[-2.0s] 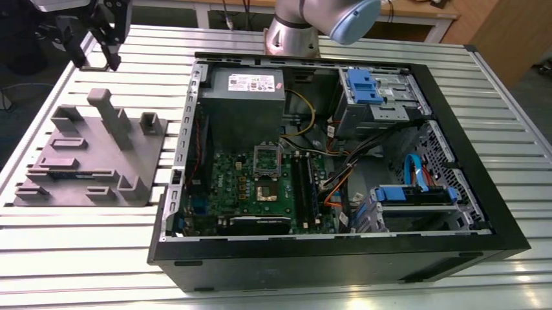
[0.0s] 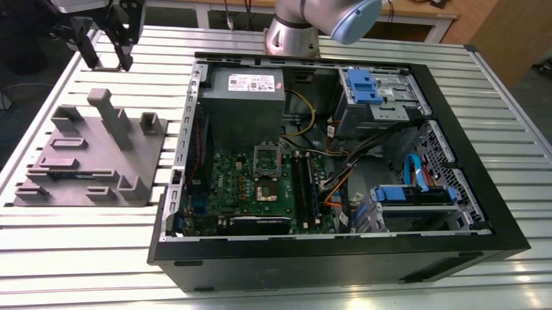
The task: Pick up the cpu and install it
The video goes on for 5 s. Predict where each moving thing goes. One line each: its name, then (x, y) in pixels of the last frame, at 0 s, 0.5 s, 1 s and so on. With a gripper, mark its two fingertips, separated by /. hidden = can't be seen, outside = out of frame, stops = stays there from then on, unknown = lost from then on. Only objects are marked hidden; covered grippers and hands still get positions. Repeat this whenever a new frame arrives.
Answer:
silver square CPU chip: (110, 62) (114, 62) (120, 62) (127, 63) (137, 63) (148, 63) (160, 64) (173, 65) (176, 68) (188, 70) (204, 71)
gripper: (127, 73)/(99, 72) (132, 73)/(104, 72) (137, 73)/(109, 72) (144, 73)/(116, 72) (151, 73)/(123, 72) (162, 73)/(134, 72) (178, 73)/(150, 72) (190, 74)/(162, 73) (192, 77)/(164, 76) (201, 78)/(174, 77) (218, 79)/(190, 78)

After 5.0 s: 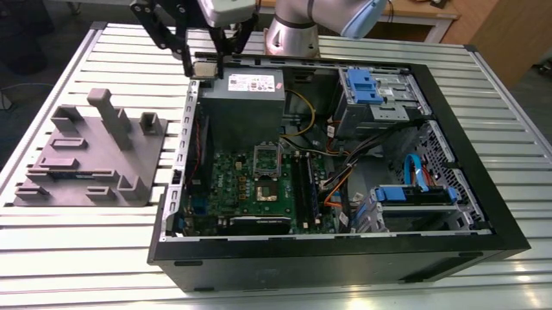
silver square CPU chip: (204, 71) (219, 71) (235, 72) (252, 73) (271, 73) (276, 76) (279, 79) stops
gripper: (218, 79)/(190, 78) (234, 79)/(207, 78) (251, 79)/(224, 78) (266, 79)/(240, 78) (282, 80)/(256, 79) (291, 80)/(265, 79) (293, 86)/(266, 85) stops

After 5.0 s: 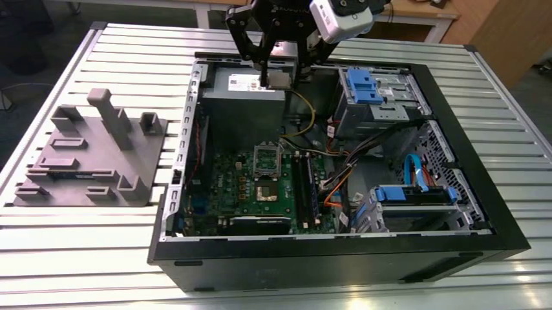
silver square CPU chip: (279, 81) (279, 87) (279, 94) (278, 101) (277, 108) (275, 114) (274, 119) (273, 123) (272, 127) stops
gripper: (293, 87)/(266, 86) (293, 91)/(266, 90) (293, 101)/(266, 100) (292, 109)/(266, 108) (291, 116)/(264, 115) (289, 120)/(263, 120) (288, 124)/(262, 124) (287, 128)/(262, 128) (286, 132)/(262, 132) stops

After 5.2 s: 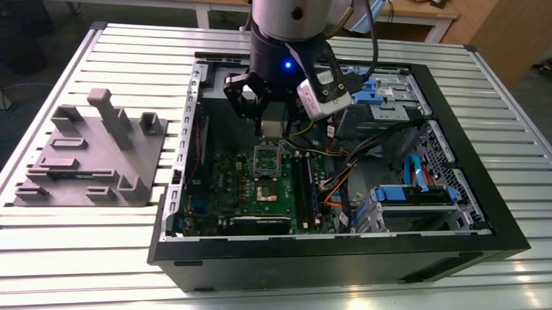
silver square CPU chip: (272, 130) (271, 133) (271, 136) (271, 139) (271, 142) (270, 146) (269, 149) (269, 153) stops
gripper: (286, 135)/(261, 135) (286, 135)/(261, 135) (285, 137)/(261, 137) (285, 142)/(261, 142) (284, 146)/(261, 146) (283, 150)/(260, 150) (283, 154)/(260, 154) (283, 159)/(260, 159) stops

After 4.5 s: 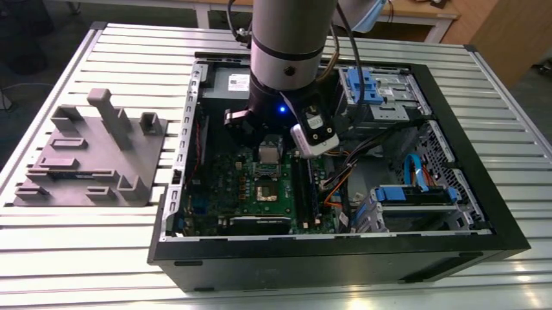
silver square CPU chip: (268, 155) (268, 156) (268, 158) (267, 162) (267, 165) (267, 167) (267, 170) (267, 172) (267, 176) (267, 179) (267, 183)
gripper: (282, 160)/(260, 161) (282, 160)/(260, 161) (282, 163)/(260, 163) (281, 166)/(259, 166) (281, 171)/(259, 171) (281, 174)/(259, 174) (281, 174)/(259, 174) (280, 176)/(259, 176) (280, 179)/(259, 179) (280, 183)/(259, 183) (280, 187)/(259, 187)

